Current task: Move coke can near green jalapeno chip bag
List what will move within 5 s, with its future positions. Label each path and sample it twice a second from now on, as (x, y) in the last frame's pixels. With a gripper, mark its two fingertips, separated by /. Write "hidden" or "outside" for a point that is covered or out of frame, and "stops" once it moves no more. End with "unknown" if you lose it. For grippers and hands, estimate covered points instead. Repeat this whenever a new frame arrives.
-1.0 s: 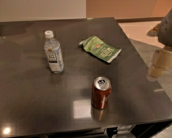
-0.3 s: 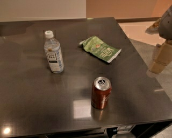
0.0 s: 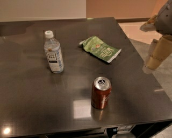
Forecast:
red coke can: (101, 93) (101, 93) (101, 93) (101, 93) (101, 93) (101, 92) (100, 91) (101, 83) (102, 75) (105, 65) (105, 58)
robot gripper: (147, 71)/(141, 29) (138, 79)/(129, 35) (131, 90)/(119, 45) (126, 101)/(112, 54) (120, 108)/(106, 58) (112, 103)/(102, 67) (103, 98)/(99, 75) (104, 89)/(100, 68) (105, 80)/(102, 61) (105, 68)/(105, 51) (105, 60)/(106, 45)

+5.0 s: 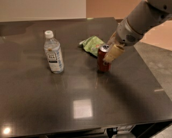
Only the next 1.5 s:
red coke can: (105, 58) (103, 57) (102, 56) (101, 55)
robot gripper: (105, 60)/(106, 45) (103, 59)/(105, 44) (102, 58)/(104, 44) (101, 57)/(103, 43)

